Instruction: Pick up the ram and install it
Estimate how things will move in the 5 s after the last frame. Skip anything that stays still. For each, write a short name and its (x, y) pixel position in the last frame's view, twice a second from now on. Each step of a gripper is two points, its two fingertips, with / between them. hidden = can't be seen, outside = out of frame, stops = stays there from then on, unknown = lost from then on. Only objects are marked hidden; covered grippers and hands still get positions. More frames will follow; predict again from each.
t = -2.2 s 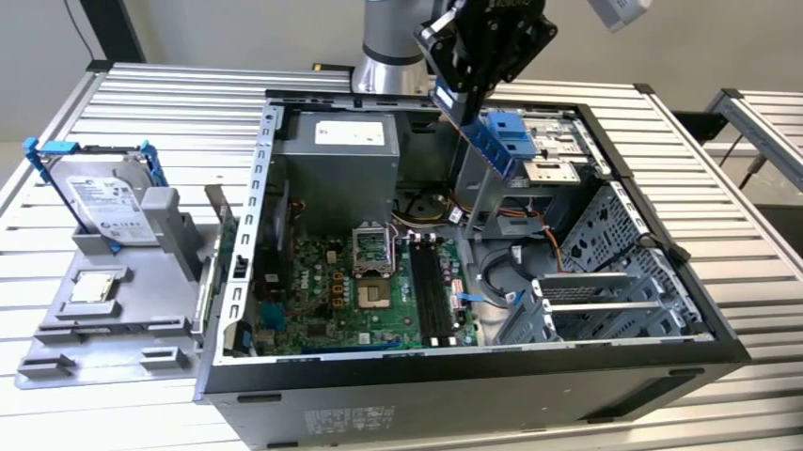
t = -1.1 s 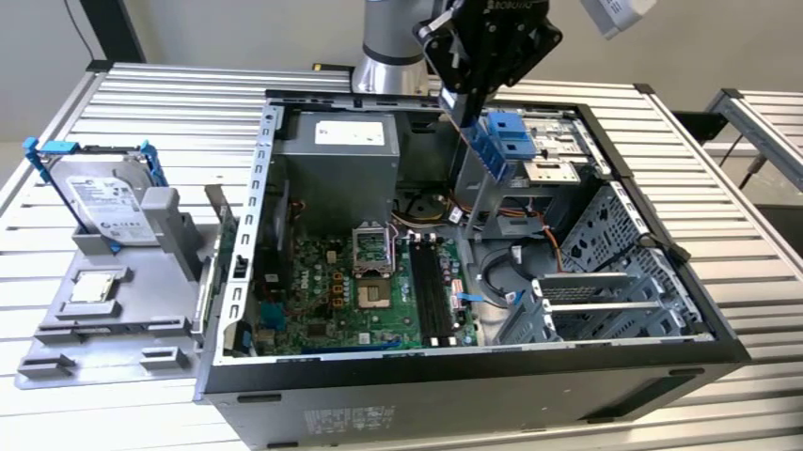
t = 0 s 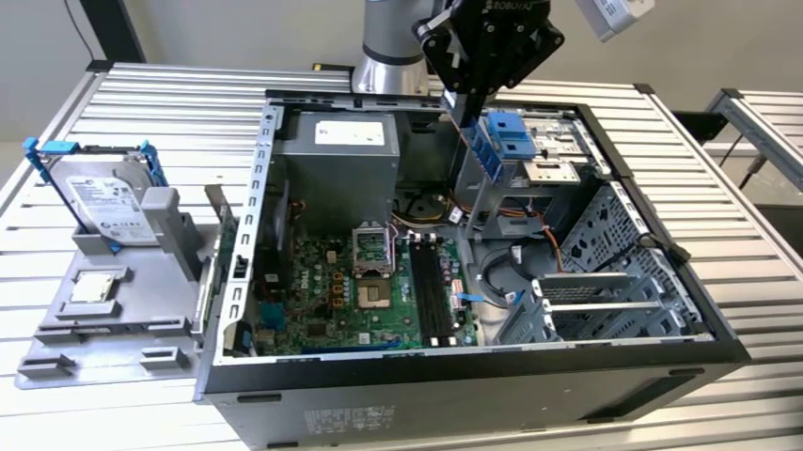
blue RAM stick: (469, 128) (469, 128) (469, 128) (469, 128) (469, 129) (468, 130) (468, 131) (468, 132) (468, 133) (472, 141) (476, 148)
black robot gripper: (460, 125)/(469, 121) (460, 125)/(469, 121) (460, 125)/(469, 121) (460, 125)/(469, 121) (461, 126)/(470, 123) (461, 127)/(470, 124) (462, 128)/(471, 126) (462, 130)/(471, 127) (463, 131)/(472, 129) (467, 140)/(476, 137) (470, 148)/(479, 145)

